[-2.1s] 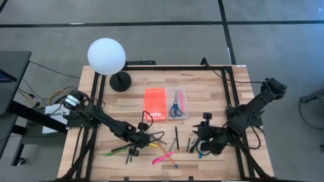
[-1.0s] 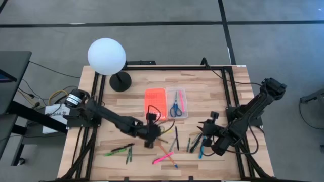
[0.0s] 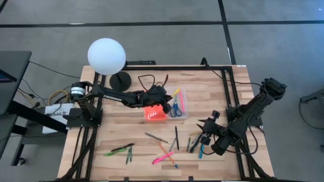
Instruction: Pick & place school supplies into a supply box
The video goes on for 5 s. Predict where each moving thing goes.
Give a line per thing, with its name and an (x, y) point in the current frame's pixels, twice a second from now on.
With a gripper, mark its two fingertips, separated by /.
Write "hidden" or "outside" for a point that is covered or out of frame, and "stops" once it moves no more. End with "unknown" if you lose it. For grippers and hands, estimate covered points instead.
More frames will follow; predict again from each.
yellow pencil: (199, 132) (199, 132) (199, 132) (199, 132) (200, 133) (204, 133) (207, 131) (208, 127) (203, 110) (185, 99) (176, 100)
robot's left gripper: (172, 96)/(172, 97) (175, 101)/(176, 102) (175, 100)/(176, 102) (177, 102)/(178, 106) (162, 109)/(163, 115) (153, 113)/(154, 119) (147, 113)/(149, 119) (139, 115)/(142, 120) (138, 118)/(140, 124) (137, 120)/(139, 126) (135, 124)/(137, 129)
robot's right gripper: (197, 124)/(198, 120) (196, 120)/(198, 117) (197, 120)/(198, 117) (202, 125)/(203, 121) (207, 129)/(207, 126) (207, 133)/(207, 130) (207, 130)/(207, 129) (207, 126)/(207, 126) (207, 114)/(207, 114) (184, 105)/(184, 105) (177, 104)/(177, 104)

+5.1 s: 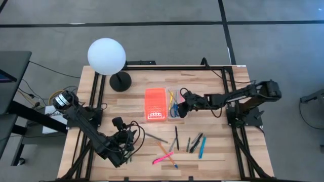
yellow pencil: (175, 100) (177, 101) (179, 102) stops
black pen: hidden hidden hidden (123, 148) (123, 148) (121, 145) (118, 142) hidden hidden hidden hidden
robot's left gripper: (134, 124)/(137, 129) (134, 124)/(137, 129) (130, 131)/(131, 137) (126, 143)/(127, 150) (118, 152)/(119, 158) (118, 151)/(119, 155) (118, 151)/(119, 155) (122, 150)/(122, 153) (122, 149)/(122, 151) (123, 148)/(123, 149) (124, 146)/(124, 146)
robot's right gripper: (177, 105)/(177, 105) (177, 105)/(178, 103) (179, 111)/(180, 108) (184, 119)/(184, 116) (186, 123)/(186, 120) stops

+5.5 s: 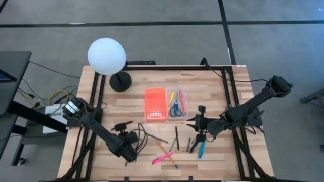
green highlighter: hidden hidden hidden (170, 100) (175, 99) stops
robot's left gripper: (128, 136)/(128, 137) (136, 133)/(136, 133) (157, 115)/(157, 116) (175, 99)/(175, 100) (178, 97)/(178, 98) (176, 96)/(178, 98) (177, 99)/(178, 104) (160, 111)/(160, 117) (151, 113)/(152, 118) (145, 115)/(147, 120) (145, 115)/(147, 120)
robot's right gripper: (186, 124)/(186, 121) (186, 124)/(187, 121) (187, 124)/(188, 120) (188, 123)/(188, 120) (189, 122)/(189, 119) (189, 122)/(189, 119) (190, 122)/(191, 119) (196, 132)/(196, 129) (202, 144)/(202, 141) (202, 150)/(201, 147) (203, 149)/(202, 146)

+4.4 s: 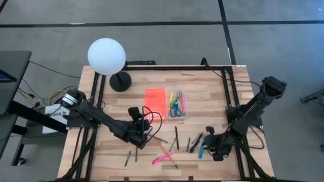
blue marker: (202, 148) (202, 148) (207, 147) (210, 144) (215, 139) (208, 134) (197, 117) (185, 106) (180, 102) stops
dark green crayon: (188, 145) (188, 145) (184, 140) stops
gray crayon: (195, 139) (195, 139) (194, 135) (192, 133) stops
robot's right gripper: (203, 150)/(202, 146) (203, 149)/(202, 146) (206, 148)/(206, 145) (210, 145)/(210, 144) (213, 139)/(213, 139) (207, 135)/(207, 134) (192, 114)/(192, 113) (182, 106)/(182, 105) (177, 105)/(176, 104) (179, 102)/(177, 101) (178, 105)/(177, 104)

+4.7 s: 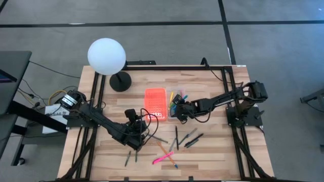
black pen: hidden hidden hidden hidden hidden hidden hidden (122, 125) (122, 125) (127, 123) (135, 120)
robot's left gripper: (143, 116)/(145, 120) (143, 116)/(145, 120) (143, 116)/(144, 121) (135, 124)/(136, 129) (127, 120)/(128, 125) (123, 122)/(125, 127) (123, 122)/(124, 127) (122, 122)/(123, 127) (122, 124)/(122, 126) (128, 123)/(128, 124) (139, 117)/(139, 118)
robot's right gripper: (178, 104)/(177, 103) (179, 105)/(177, 103) (179, 104)/(177, 102) (184, 117)/(183, 113) (187, 128)/(187, 125) (193, 134)/(193, 130) stops

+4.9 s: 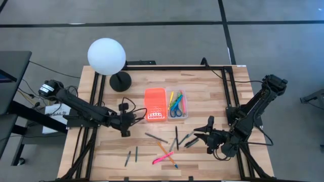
black pen: (133, 121) (143, 115) (153, 108) (164, 104) (174, 100) (177, 99) (174, 99) stops
robot's left gripper: (135, 119)/(136, 120) (149, 109)/(149, 109) (157, 108)/(157, 108) (174, 98)/(175, 99) (180, 98)/(181, 98) (178, 95)/(179, 96) (176, 97)/(179, 100) (176, 109)/(177, 114) (161, 122)/(160, 127) (141, 121)/(144, 125) (140, 123)/(143, 127)
robot's right gripper: (194, 134)/(194, 130) (194, 133)/(194, 130) (194, 133)/(194, 130) (194, 133)/(194, 130) (194, 133)/(194, 130) (195, 132)/(195, 129) (195, 132)/(195, 128) (196, 135)/(196, 131) (196, 137)/(196, 133) (195, 141)/(194, 138) (193, 142)/(192, 139)

